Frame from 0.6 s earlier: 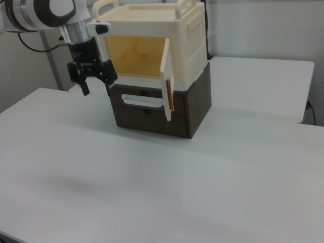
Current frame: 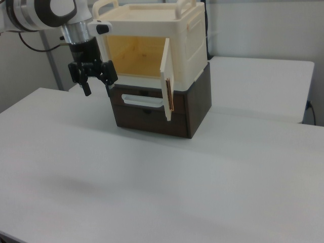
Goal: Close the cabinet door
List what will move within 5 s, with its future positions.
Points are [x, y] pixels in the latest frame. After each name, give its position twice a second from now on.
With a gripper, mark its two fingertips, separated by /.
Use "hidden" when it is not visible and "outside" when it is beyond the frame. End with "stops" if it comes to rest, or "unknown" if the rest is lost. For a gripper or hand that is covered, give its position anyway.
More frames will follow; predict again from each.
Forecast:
cream cabinet door with orange handle: [168, 77] [168, 77] [168, 77] [168, 77] [168, 77] [168, 77] [154, 76] [143, 71] [140, 63] [138, 58] [139, 58]
gripper: [111, 96]/[90, 95] [106, 99]/[98, 99] [107, 92]/[107, 92] [134, 53]/[134, 53] [169, 40]/[169, 40] [183, 64]/[183, 64] [160, 60]/[160, 60] [138, 61]/[137, 61] [134, 56]/[134, 55] [139, 52]/[139, 52] [143, 52]/[143, 52]

